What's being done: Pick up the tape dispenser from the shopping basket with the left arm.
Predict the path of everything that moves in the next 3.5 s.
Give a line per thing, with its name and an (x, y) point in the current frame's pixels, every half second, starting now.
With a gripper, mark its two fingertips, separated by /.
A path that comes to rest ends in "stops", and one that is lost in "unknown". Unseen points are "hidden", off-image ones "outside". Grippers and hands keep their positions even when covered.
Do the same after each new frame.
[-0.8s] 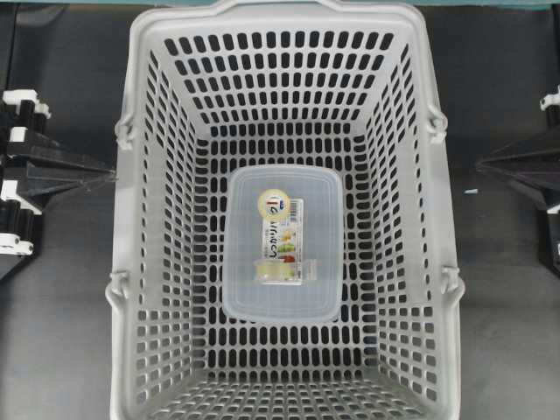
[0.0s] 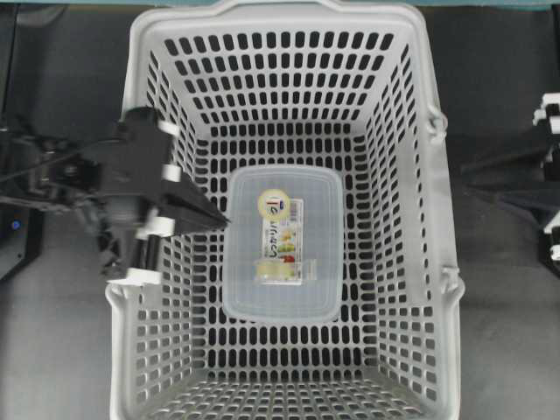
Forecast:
clear tape dispenser with yellowish tape: (284, 271) (284, 271) (284, 271) (288, 248) (290, 228) (290, 225) (292, 227) (294, 230)
left black gripper: (229, 220)/(228, 224) (259, 253)/(258, 259) (274, 235)/(274, 298) (277, 225)/(276, 269) (279, 216)/(278, 244) (278, 212)/(278, 240) (280, 214)/(279, 242) (282, 218)/(281, 245)
right black gripper: (460, 168)/(463, 186) (465, 149)/(472, 203) (475, 148)/(483, 203) (477, 148)/(484, 204) stops

